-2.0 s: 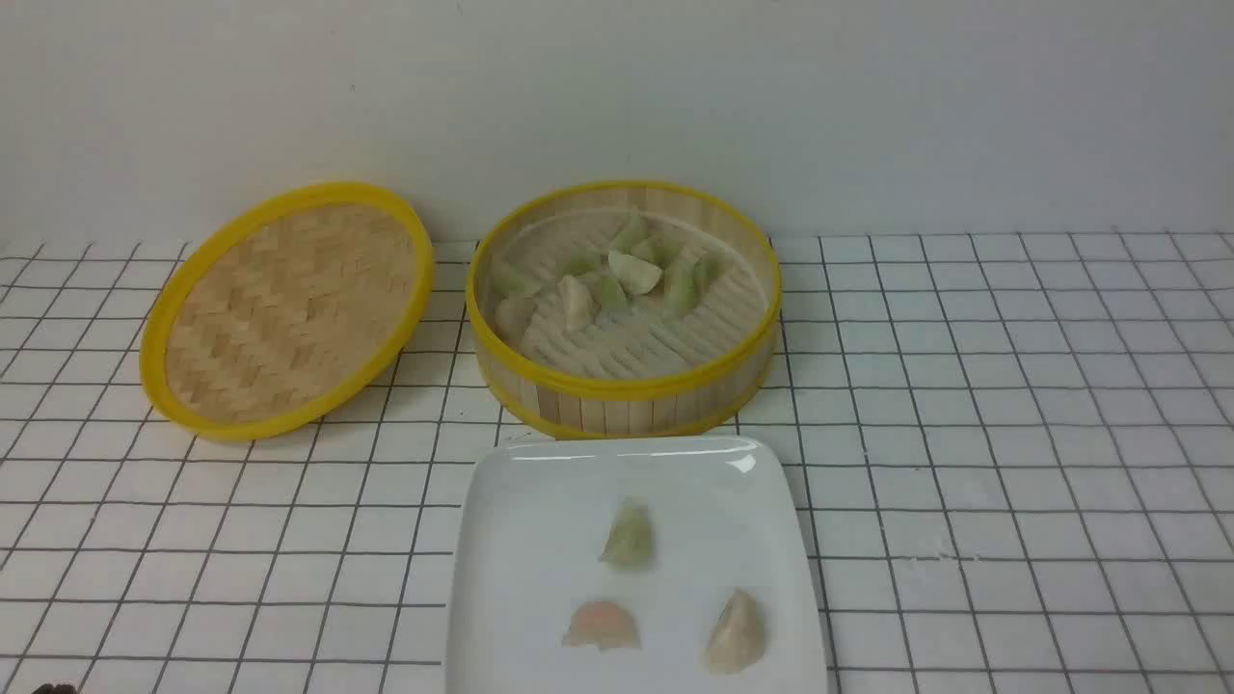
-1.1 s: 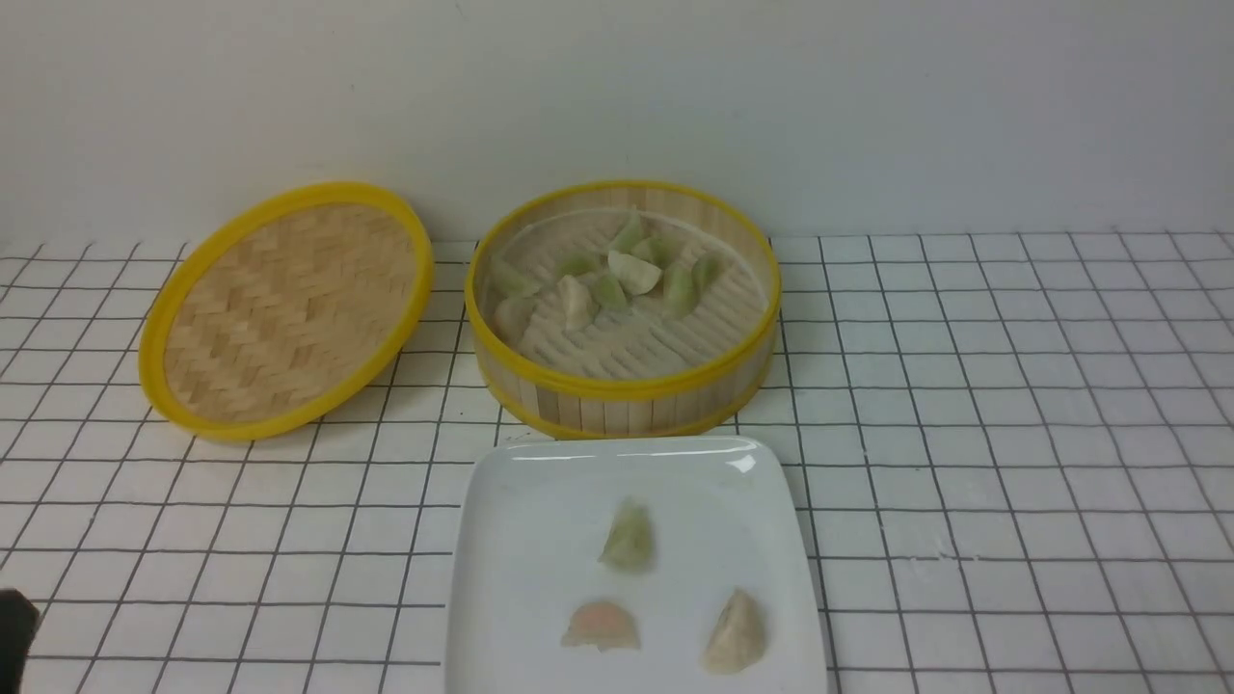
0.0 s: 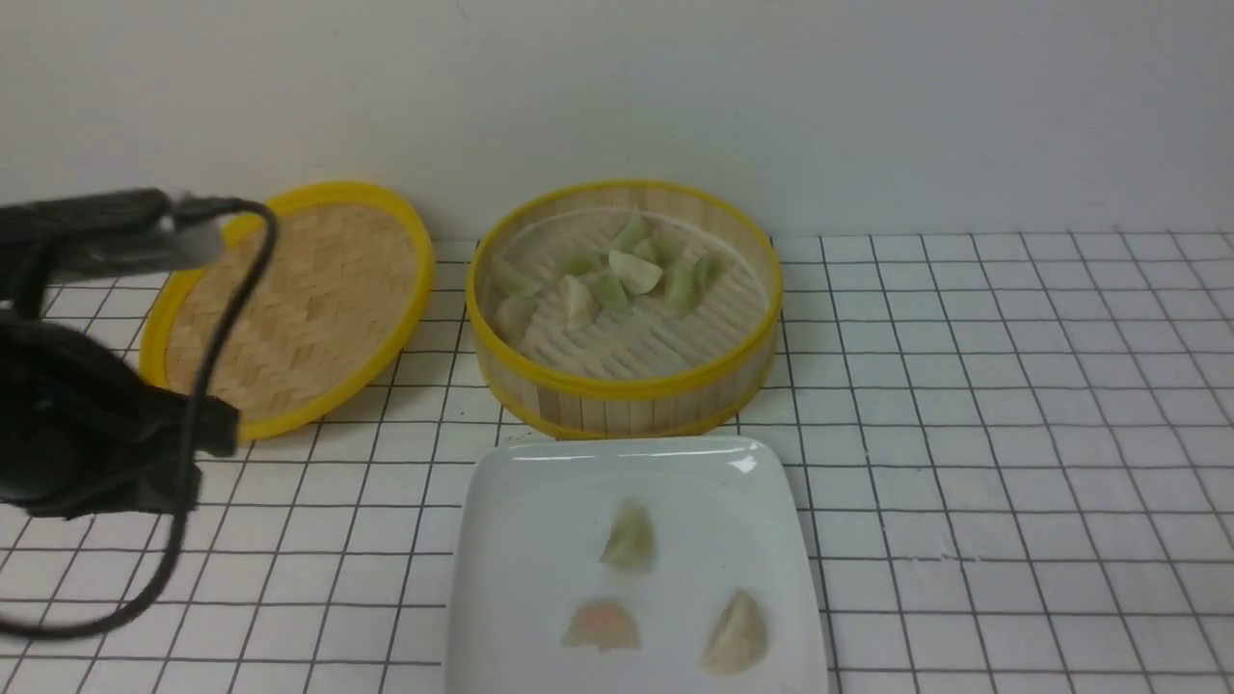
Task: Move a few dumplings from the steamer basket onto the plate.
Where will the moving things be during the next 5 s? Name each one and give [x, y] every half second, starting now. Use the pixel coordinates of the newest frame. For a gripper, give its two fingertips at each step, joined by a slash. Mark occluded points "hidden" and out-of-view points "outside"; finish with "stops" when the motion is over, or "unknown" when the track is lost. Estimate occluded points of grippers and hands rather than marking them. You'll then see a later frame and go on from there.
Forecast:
white dumpling: [575, 303] [575, 303] [575, 303] [575, 303] [564, 243] [541, 279] [537, 539] [557, 582] stops
robot's left gripper: [178, 486]/[178, 486] [459, 333]/[459, 333] [539, 243]/[568, 250] [554, 293]/[594, 306] [545, 214]/[572, 224] [523, 300]/[559, 310] [514, 531]/[565, 553] [486, 410]/[495, 415] [300, 211]/[300, 211] [182, 163]/[182, 163] [174, 167]/[174, 167]
robot's right gripper: outside outside outside outside outside outside [1141, 403]/[1144, 403] [870, 222]/[881, 220] [677, 272]/[719, 258] [660, 295]/[699, 277] [666, 294]/[690, 282]

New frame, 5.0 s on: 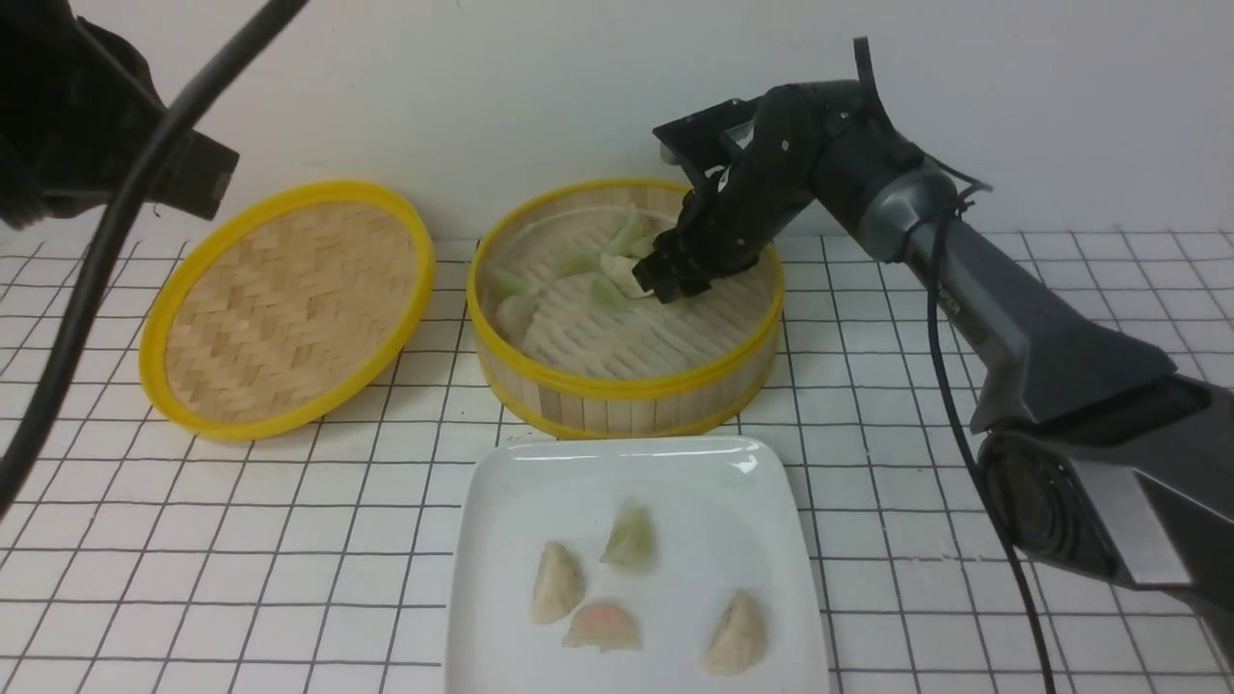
green dumpling: [679, 287] [690, 245] [708, 536] [703, 542] [699, 548] stops
robot's left gripper: [174, 167]/[174, 167] [154, 159]/[154, 159] [146, 156]/[146, 156] [152, 159]/[152, 159] [181, 173]/[181, 173] [228, 167]/[228, 167] [285, 161]/[285, 161] [146, 288]/[146, 288] [110, 310]/[110, 310] [40, 643]/[40, 643] outside
robot's right gripper: [666, 294]/[690, 282] [673, 235]/[696, 228] [688, 514]/[713, 500] [667, 539]/[730, 506] [823, 258]/[824, 257] outside outside stops

